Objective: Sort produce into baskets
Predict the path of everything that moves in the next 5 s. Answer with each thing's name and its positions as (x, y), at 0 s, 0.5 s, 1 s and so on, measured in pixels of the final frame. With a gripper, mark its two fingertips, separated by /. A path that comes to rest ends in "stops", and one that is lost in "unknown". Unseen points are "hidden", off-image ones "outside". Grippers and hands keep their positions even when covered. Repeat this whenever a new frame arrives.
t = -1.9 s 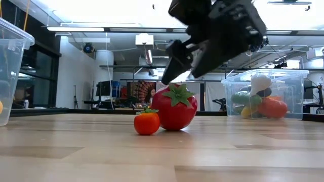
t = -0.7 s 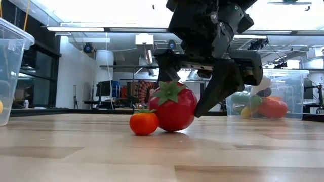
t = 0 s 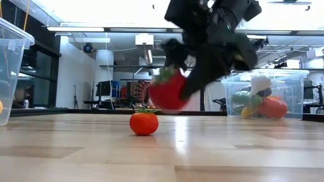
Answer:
large red toy tomato: (170, 90) (137, 14) hidden hidden hidden hidden hidden hidden hidden hidden hidden
robot's left gripper: outside outside outside outside outside outside outside outside (150, 32)/(170, 1) (149, 87)/(186, 71) (126, 110)/(161, 108)
robot's right gripper: (178, 98)/(161, 90) (135, 12)/(137, 24) outside outside outside outside (114, 11)/(101, 36) (229, 17)/(203, 54) (283, 30)/(263, 60) (291, 27)/(267, 54) (293, 28)/(267, 55)

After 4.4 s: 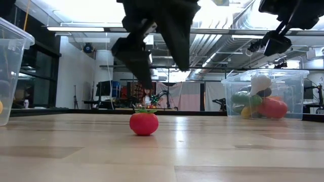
robot's left gripper: (152, 81)/(185, 63) (129, 110)/(167, 107) (120, 122)/(152, 127) (124, 125)/(148, 135) (141, 75)/(145, 74) outside outside outside (101, 1)/outside outside (76, 10)/(76, 10)
robot's right gripper: (290, 28)/(268, 55) (292, 28)/(267, 55) (293, 28)/(268, 55) (286, 31)/(265, 56) (271, 15)/(255, 45) outside/(225, 17) outside/(225, 18) outside/(237, 12) outside/(248, 25) (246, 2)/(244, 31) (268, 2)/(262, 33)

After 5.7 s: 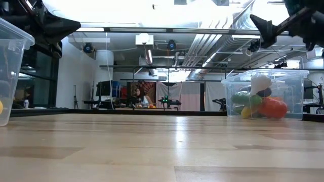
robot's left gripper: (79, 19)/(79, 19) (79, 19)/(79, 19) (79, 19)/(79, 19) (79, 19)/(79, 19) (79, 20)/(79, 20) (80, 22)/(80, 22) (80, 22)/(80, 22) (80, 28)/(80, 28) (79, 35)/(79, 35) stops
robot's right gripper: outside/(250, 17) (264, 38)/(244, 51) (262, 39)/(246, 49) (266, 48)/(252, 65) (267, 33)/(252, 52) (266, 36)/(252, 55) stops

